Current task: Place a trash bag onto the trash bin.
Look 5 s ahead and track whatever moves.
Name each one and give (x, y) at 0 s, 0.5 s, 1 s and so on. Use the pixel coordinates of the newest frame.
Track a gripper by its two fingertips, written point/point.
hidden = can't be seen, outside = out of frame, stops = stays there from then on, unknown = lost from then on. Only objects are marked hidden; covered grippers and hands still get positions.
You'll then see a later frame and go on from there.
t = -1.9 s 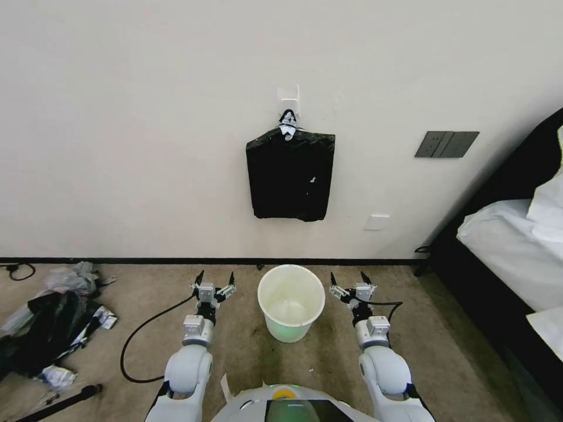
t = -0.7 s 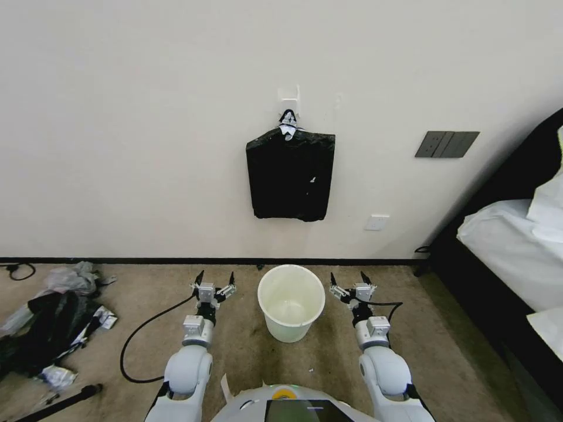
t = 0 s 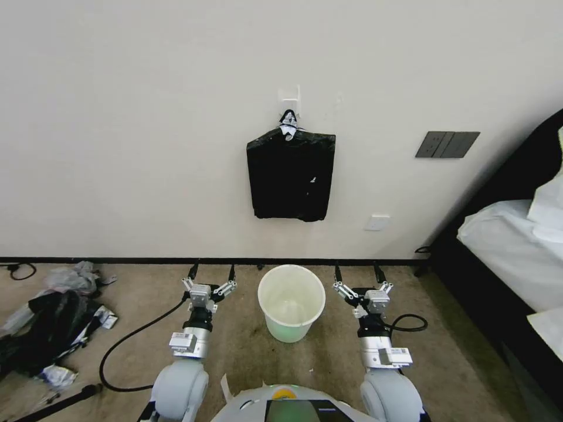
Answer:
robot's right gripper: (374, 263)/(338, 263) (353, 256)/(327, 252) (326, 214)/(312, 204) (302, 180)/(293, 162) (293, 142)/(286, 116) (290, 138)/(282, 113) (287, 132)/(279, 106) (286, 128)/(279, 107) (284, 124)/(281, 115) (284, 120)/(284, 120) (281, 126)/(281, 125)

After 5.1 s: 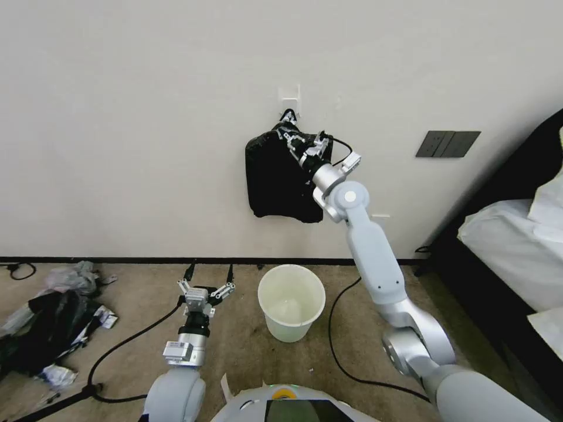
black trash bag: (287, 174) (287, 171) (286, 168) (285, 175) (286, 181) (287, 186) (290, 179) stops
robot's left gripper: (196, 261)/(232, 264) (197, 261)/(233, 264) (197, 259)/(233, 262) (201, 258)/(237, 262) (203, 258)/(239, 262) (205, 257)/(241, 261) (226, 231)/(263, 241) (248, 182)/(282, 203) (264, 172)/(293, 193) (272, 178)/(294, 196) (273, 183)/(281, 189)
robot's right gripper: (280, 129)/(280, 129) (275, 165)/(275, 165) (276, 195)/(276, 195) (279, 225)/(279, 225) (277, 244)/(277, 244) (277, 252)/(277, 252) (286, 226)/(286, 226) stops

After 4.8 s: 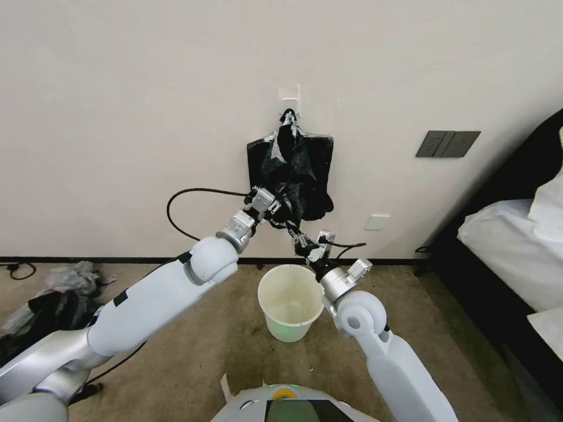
black trash bag: (290, 179) (290, 178) (288, 179) (286, 179) (283, 179) (283, 179) (281, 178) (279, 178) (277, 177) (281, 178) (284, 178)
robot's left gripper: (271, 181)/(284, 190) (273, 181)/(279, 185) (265, 175)/(265, 175) (264, 168)/(264, 168) (263, 171)/(263, 171) (266, 170)/(266, 170) (269, 165)/(269, 165) (270, 165)/(270, 165) (265, 166)/(265, 166) (253, 172)/(254, 172) (247, 180)/(247, 180)
robot's right gripper: (288, 223)/(288, 223) (291, 222)/(291, 222) (301, 222)/(294, 221) (332, 213)/(308, 218) (315, 172)/(283, 191) (302, 176)/(277, 202) (294, 174)/(279, 207) (284, 185)/(277, 204) (284, 193)/(283, 195) (301, 179)/(301, 180) (314, 188)/(314, 188)

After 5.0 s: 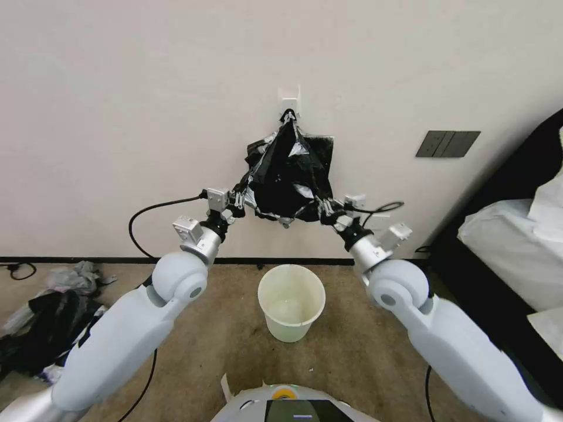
black trash bag: (284, 178) (287, 205) (288, 230) (286, 252) (289, 268) (295, 280) (295, 285) (292, 296) (291, 302) stops
robot's left gripper: (247, 180)/(247, 180) (248, 190)/(248, 190) (250, 203)/(251, 203) (256, 219)/(256, 219) (269, 233)/(269, 233) (263, 261)/(263, 261) (260, 278)/(260, 278) (251, 301)/(251, 301) (249, 310)/(249, 310) (247, 309)/(247, 309) (250, 297)/(250, 297)
robot's right gripper: (314, 188)/(314, 188) (315, 205)/(315, 205) (318, 220)/(318, 220) (307, 244)/(307, 244) (318, 258)/(318, 258) (321, 279)/(321, 279) (323, 293)/(323, 293) (327, 313)/(327, 313) (323, 327)/(323, 327) (320, 325)/(320, 325) (316, 320)/(316, 320)

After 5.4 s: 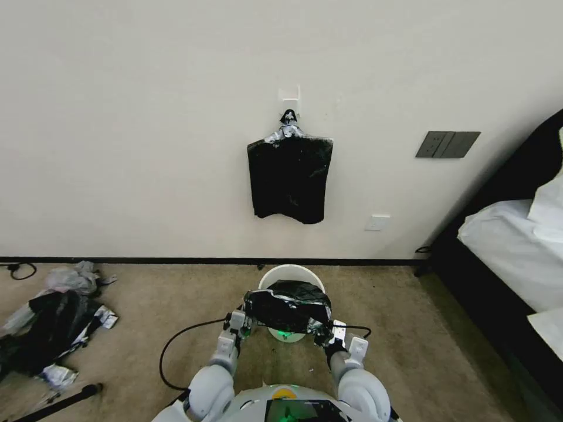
robot's left gripper: (243, 305)/(250, 307) (224, 306)/(248, 310) (222, 298)/(251, 304) (210, 276)/(242, 279) (198, 272)/(231, 274) (199, 281)/(232, 285) (203, 289)/(237, 293) (204, 288)/(238, 291) stops
robot's right gripper: (322, 327)/(315, 324) (337, 333)/(314, 326) (354, 340)/(324, 333) (377, 308)/(344, 300) (334, 262)/(312, 268) (317, 252)/(302, 263) (308, 258)/(296, 271) (304, 264)/(296, 277) (301, 271)/(298, 275) (299, 274)/(299, 275) (306, 268)/(305, 268)

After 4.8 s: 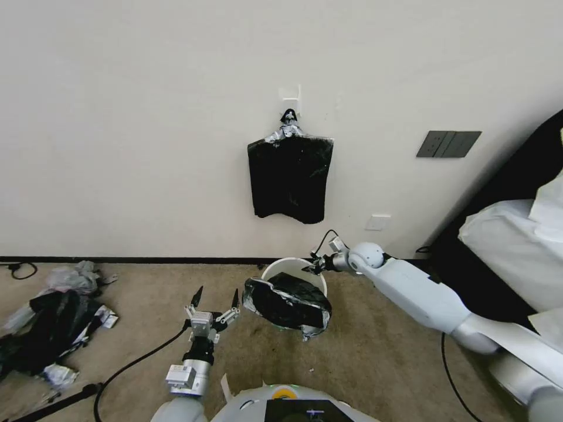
pale green trash bin: (293, 294) (299, 292) (303, 294) (302, 297) (302, 299) stops
robot's right gripper: (303, 268)/(302, 269) (312, 269)/(312, 269) (324, 271)/(323, 271) (327, 287)/(327, 287) (330, 295)/(329, 295) (331, 300)/(327, 299) (357, 281)/(338, 278) (327, 259)/(300, 271) (294, 266)/(270, 283) (298, 274)/(278, 289) (294, 279)/(288, 284)

